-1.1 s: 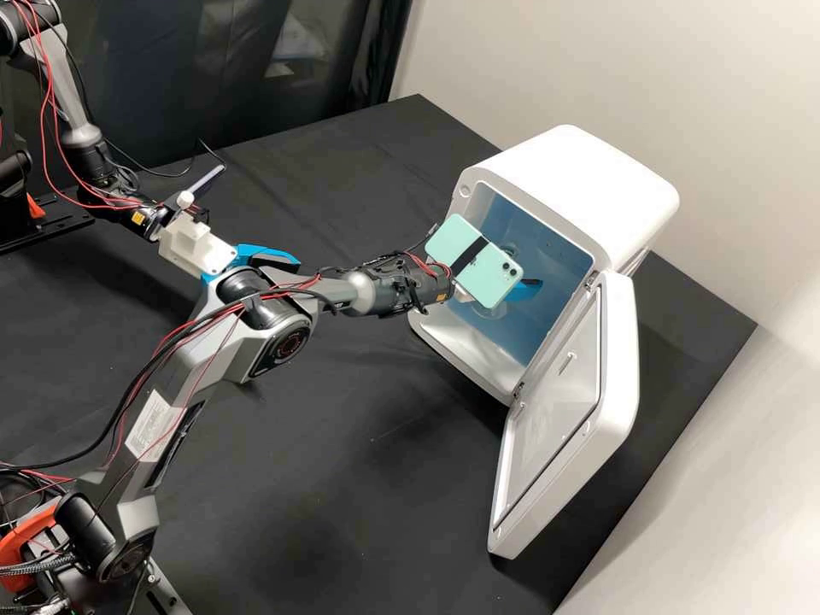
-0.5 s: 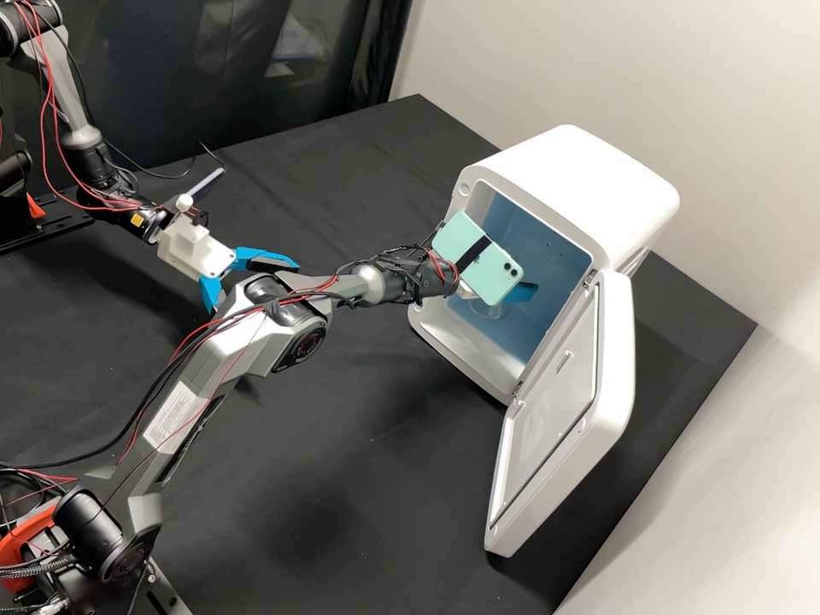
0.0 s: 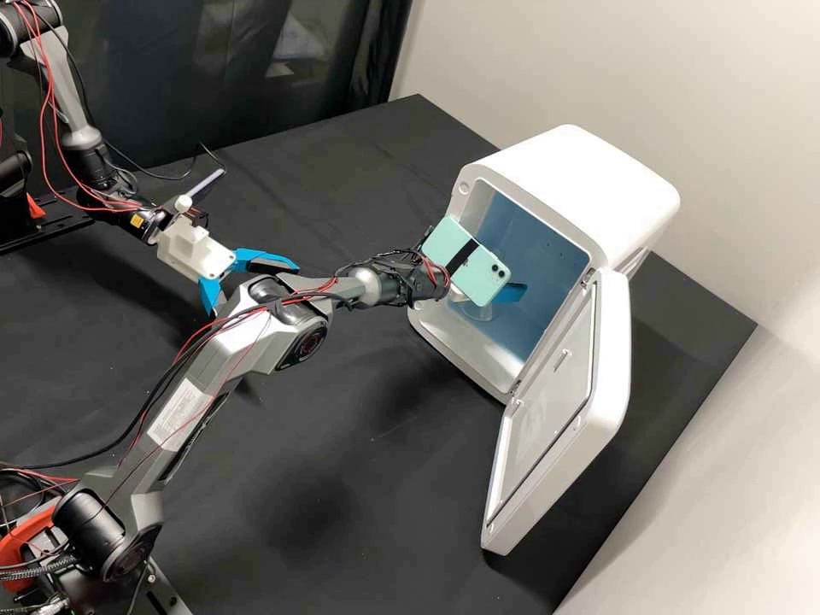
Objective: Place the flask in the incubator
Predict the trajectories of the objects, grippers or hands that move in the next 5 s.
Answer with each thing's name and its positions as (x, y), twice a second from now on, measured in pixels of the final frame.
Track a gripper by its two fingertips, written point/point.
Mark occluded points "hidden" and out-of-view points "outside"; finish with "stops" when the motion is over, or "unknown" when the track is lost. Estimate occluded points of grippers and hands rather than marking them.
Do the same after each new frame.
clear glass flask: (482, 290) (479, 296) (477, 302) (477, 305) (472, 310) (469, 311) (469, 311) (466, 313) (480, 310) stops
robot's right gripper: (529, 312)/(483, 264) (529, 312)/(483, 264) (530, 314)/(484, 266) (524, 323)/(478, 276) (501, 341)/(458, 291) (497, 341)/(453, 290) (502, 338)/(457, 287) (507, 333)/(462, 282) (517, 331)/(473, 283) (518, 330)/(473, 284) (504, 333)/(460, 282)

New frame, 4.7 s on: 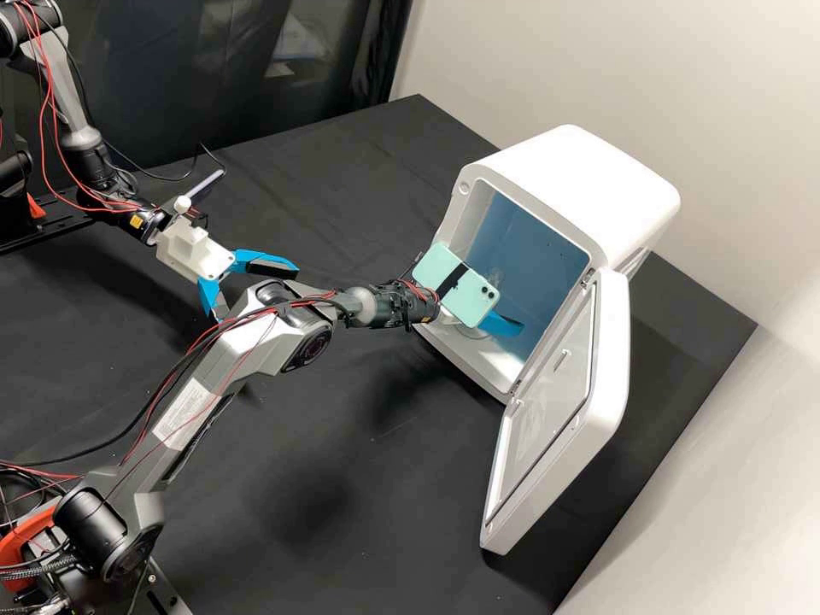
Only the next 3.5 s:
clear glass flask: (480, 309) (470, 312) (461, 317) (454, 322) (451, 325) (459, 329) (469, 333) (476, 329)
robot's right gripper: (517, 330)/(472, 283) (502, 335)/(459, 284) (495, 340)/(451, 287) (487, 348)/(443, 293) (491, 363)/(447, 306) (500, 369)/(456, 310) (521, 362)/(475, 305) (532, 346)/(487, 289)

